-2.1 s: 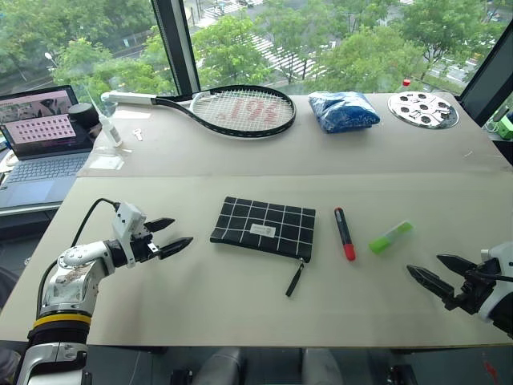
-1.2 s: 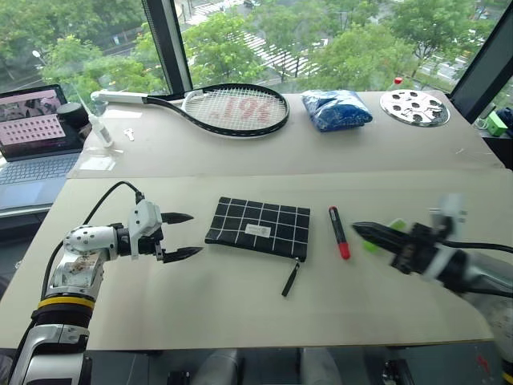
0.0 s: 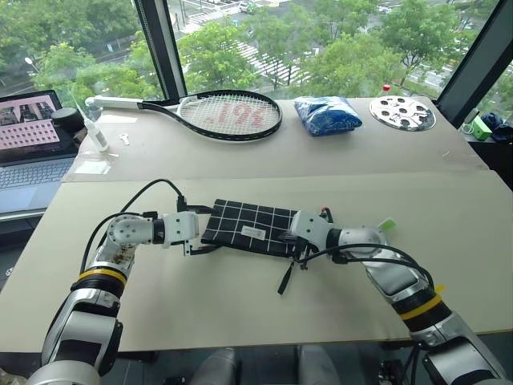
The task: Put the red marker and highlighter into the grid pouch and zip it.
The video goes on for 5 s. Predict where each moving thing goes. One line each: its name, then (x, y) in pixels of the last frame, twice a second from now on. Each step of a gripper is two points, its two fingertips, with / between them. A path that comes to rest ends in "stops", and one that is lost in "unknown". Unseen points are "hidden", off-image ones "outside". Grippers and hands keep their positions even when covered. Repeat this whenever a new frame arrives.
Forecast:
black grid pouch: (254, 229) (255, 227) (252, 219) (252, 179) (257, 181) (261, 183) (260, 185) (256, 185) (252, 184) (258, 183) (258, 188)
red and black marker: (331, 234) (330, 233) (328, 230) (326, 229) (327, 228) (325, 228) (325, 227) (323, 227) (322, 227) hidden hidden
green highlighter: (376, 233) (374, 233) (371, 231) (370, 229) (370, 229) hidden hidden (367, 226) stops
left gripper: (216, 211)/(224, 245) (218, 229)/(219, 233) (216, 228)/(217, 231) (219, 201)/(220, 204) (226, 203)/(227, 206) (231, 205)/(232, 208) (231, 206)/(232, 210) (230, 206)/(231, 209) (230, 208)/(231, 211) stops
right gripper: (280, 235)/(277, 237) (280, 236)/(277, 238) (313, 172)/(299, 185) (341, 181)/(316, 196) (307, 186)/(282, 202) (301, 191)/(279, 205) (288, 196)/(280, 201) (275, 196)/(273, 198) (262, 188)/(260, 191) (244, 198)/(241, 202) (265, 196)/(254, 207)

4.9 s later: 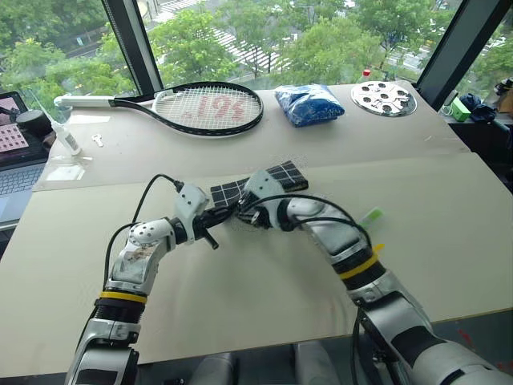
black grid pouch: (259, 185) (254, 197) (265, 196) (270, 194) (268, 197) (266, 196) (266, 196) (274, 198) stops
green highlighter: (363, 224) (368, 226) (369, 227) (370, 227) (369, 226) (359, 220) (313, 211) (313, 224) (325, 220) stops
left gripper: (232, 209)/(234, 212) (224, 219)/(225, 222) (235, 218)/(236, 221) (241, 217)/(242, 220) (238, 219)/(240, 222) (236, 220)/(237, 223) (236, 219)/(238, 222) (241, 220)/(243, 223) stops
right gripper: (243, 201)/(236, 213) (351, 178)/(329, 186) (382, 211)/(362, 212) (386, 219)/(364, 220) (373, 226)/(353, 226) (367, 225)/(354, 230) (328, 209)/(323, 228) (327, 219)/(321, 235) (337, 215)/(331, 230) stops

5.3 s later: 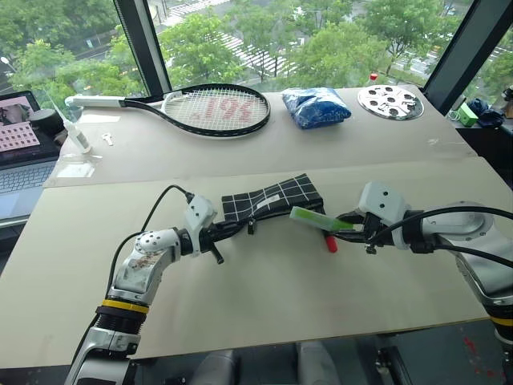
black grid pouch: (273, 200) (271, 201) (265, 205) (261, 195) (261, 197) (277, 183) (277, 188) (279, 189) (281, 190) (283, 193) (280, 194)
red and black marker: (325, 227) (325, 227) (324, 226) (324, 226) (324, 226) (324, 226) (324, 226) (325, 227) (329, 225) (329, 208) (318, 204)
green highlighter: (322, 220) (322, 214) (298, 220) (282, 214) (285, 200) (295, 176) hidden hidden hidden hidden hidden
left gripper: (243, 223)/(244, 226) (244, 228)/(246, 231) (244, 231)/(246, 235) (243, 230)/(245, 233) (244, 228)/(246, 231) (244, 210)/(246, 213) (244, 210)/(245, 213) (246, 212)/(248, 215) stops
right gripper: (335, 217)/(329, 233) (334, 210)/(328, 224) (304, 215)/(301, 226) (282, 208)/(281, 219) (288, 190)/(284, 206) (303, 166)/(297, 193) (348, 201)/(327, 217) (331, 219)/(317, 234) (332, 222)/(326, 229) (339, 206)/(333, 217) (327, 201)/(324, 211)

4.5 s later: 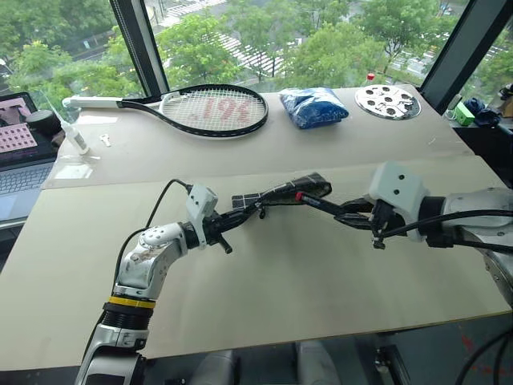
black grid pouch: (283, 193) (280, 194) (279, 200) (266, 193) (274, 190) (283, 191) (284, 190) (282, 190) (285, 196) (288, 200) (294, 208)
red and black marker: (329, 208) (318, 204) (298, 209) (281, 196) hidden hidden hidden hidden hidden hidden hidden
left gripper: (248, 213)/(250, 216) (249, 214)/(251, 217) (249, 215)/(251, 218) (248, 217)/(249, 220) (246, 214)/(248, 217) (248, 212)/(249, 215) (248, 211)/(250, 214) (248, 211)/(250, 215) (250, 213)/(252, 217) (252, 216)/(254, 219) (260, 222)/(264, 229)
right gripper: (339, 206)/(333, 217) (327, 201)/(324, 211) (309, 204)/(307, 213) (285, 190)/(281, 205) (315, 201)/(307, 223) (301, 215)/(288, 233) (268, 212)/(256, 225) (261, 206)/(254, 214) (304, 207)/(300, 210) (367, 217)/(357, 224) (384, 232)/(367, 245)

